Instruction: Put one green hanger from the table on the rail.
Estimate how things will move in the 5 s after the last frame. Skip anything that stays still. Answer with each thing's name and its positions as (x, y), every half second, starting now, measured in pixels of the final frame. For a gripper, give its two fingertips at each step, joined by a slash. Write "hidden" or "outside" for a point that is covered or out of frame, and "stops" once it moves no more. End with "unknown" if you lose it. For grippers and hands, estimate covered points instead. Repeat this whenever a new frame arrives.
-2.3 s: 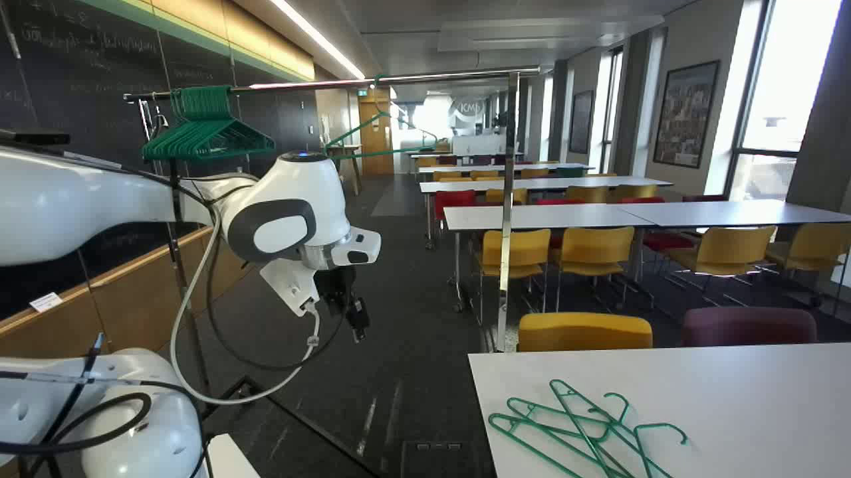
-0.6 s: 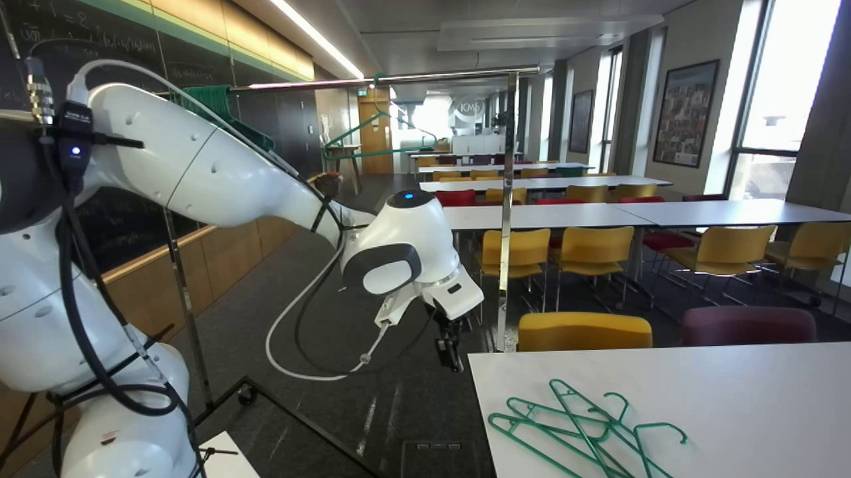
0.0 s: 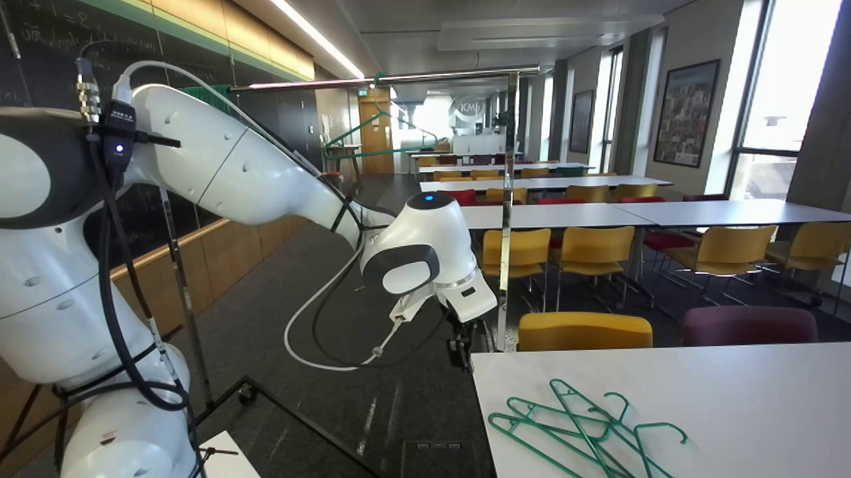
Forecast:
gripper: (472, 370)/(483, 335) (480, 366)/(495, 330) (502, 372)/(530, 342) (531, 388)/(568, 367) (538, 381)/(575, 367) (550, 394)/(589, 383) (551, 396)/(590, 386) (557, 406)/(597, 398) (562, 423)/(602, 418) (572, 435)/(613, 432) (578, 442)/(619, 440)

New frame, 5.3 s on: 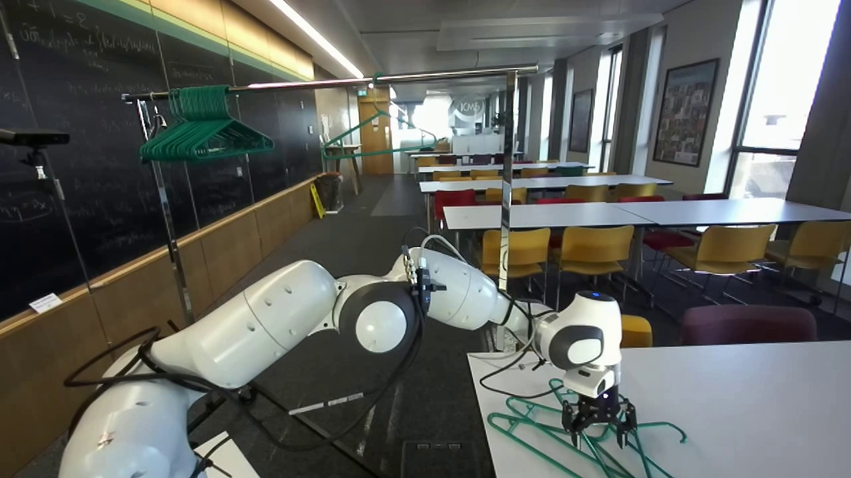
green plastic hanger: (620, 437) (620, 437) (622, 447) (621, 447) (622, 442) (637, 392) (598, 337) (541, 312) (484, 288) (440, 261) (424, 230)
gripper: (580, 447)/(621, 445) (588, 454)/(612, 453) (594, 457)/(603, 457) (594, 458)/(599, 458) (596, 454)/(600, 454) (623, 401)/(626, 400) (593, 360)/(595, 358) (529, 321)/(531, 318) (481, 313)/(482, 310) (445, 286)/(446, 283) (432, 249)/(433, 247)

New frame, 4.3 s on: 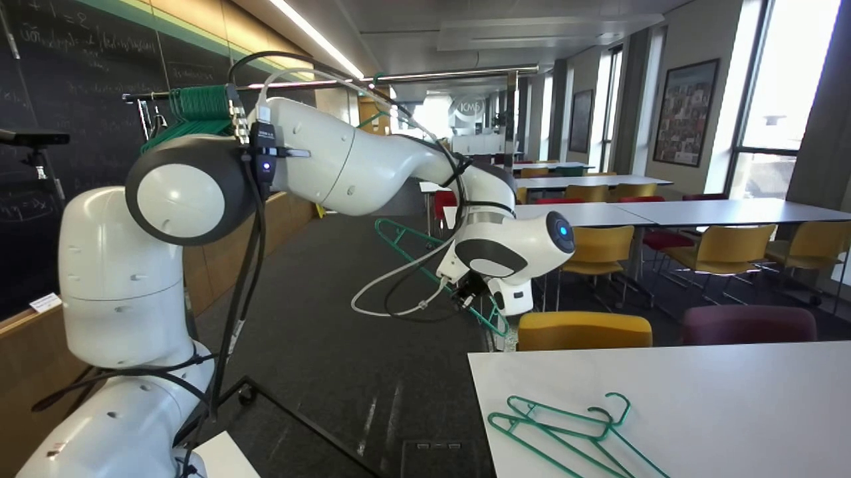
green plastic hanger: (445, 271) (429, 240) (414, 210) (400, 202) (398, 199) (397, 195) (397, 181) (398, 138) (400, 105) (402, 98) (404, 93)
gripper: (455, 300)/(456, 297) (436, 258)/(437, 256) (425, 236)/(425, 233) (415, 228)/(414, 224) (407, 219)/(406, 215) (408, 217)/(408, 214) (406, 210)/(406, 207) (388, 154)/(387, 150) (397, 134)/(397, 131) stops

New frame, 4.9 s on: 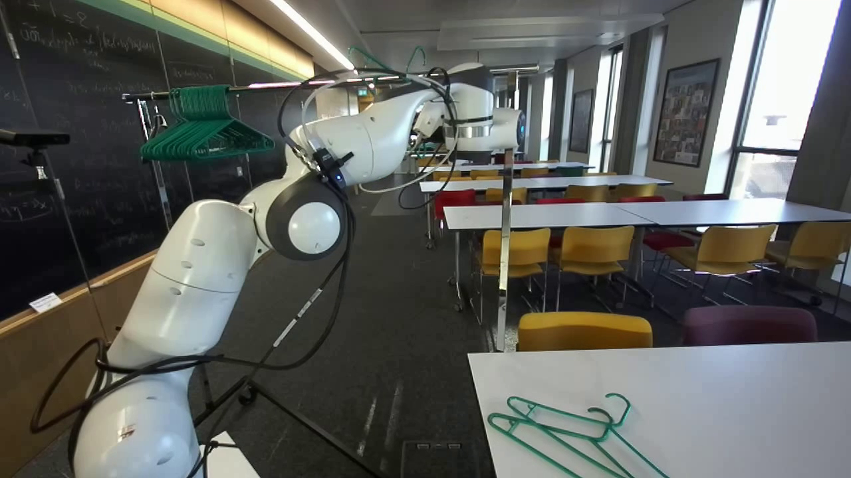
green plastic hanger: (404, 93) (400, 95) (398, 104) (390, 95) (383, 83) (382, 77) (390, 81) (400, 86) (408, 91) stops
gripper: (398, 131)/(399, 128) (392, 133)/(393, 130) (390, 142)/(391, 140) (386, 139)/(387, 136) (380, 122)/(380, 119) (384, 122)/(385, 119) (395, 123)/(395, 120) (406, 126)/(407, 124) (407, 131)/(408, 128) stops

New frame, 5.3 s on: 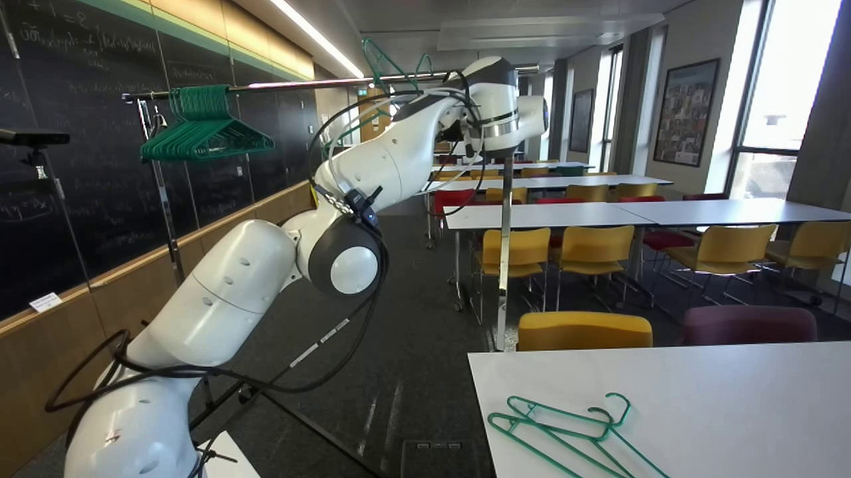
green plastic hanger: (410, 96) (403, 86) (407, 85) (415, 87) (422, 97) (424, 104) (421, 101) (417, 94) (412, 86) (421, 93) (432, 110)
gripper: (407, 135)/(408, 132) (404, 127)/(405, 124) (417, 126)/(418, 123) (425, 124)/(427, 121) (423, 128)/(425, 126) (425, 145)/(426, 143) (416, 155)/(419, 138) (423, 158)/(416, 126) (434, 154)/(420, 123) (459, 136)/(444, 107) (480, 138)/(462, 111)

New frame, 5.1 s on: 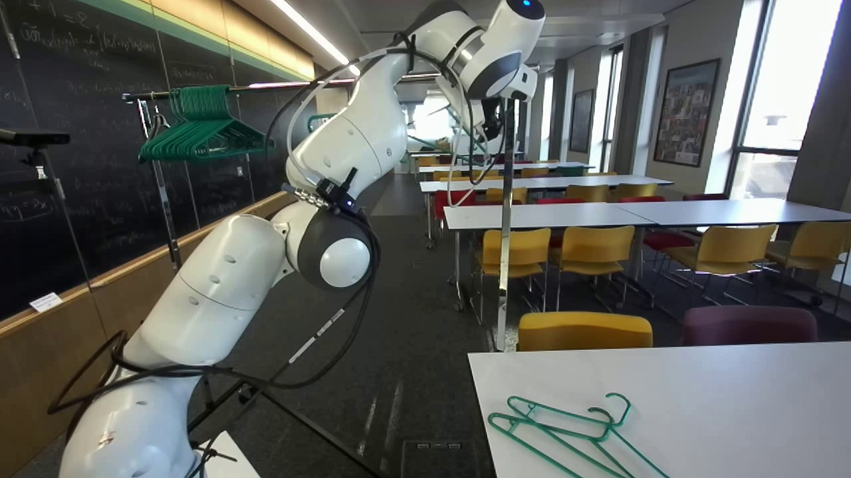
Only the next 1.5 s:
green plastic hanger: (433, 113) (440, 119) (443, 127) (444, 126)
gripper: (482, 143)/(464, 117) (482, 181)/(460, 158) (460, 203)/(436, 181) (461, 204)/(436, 182)

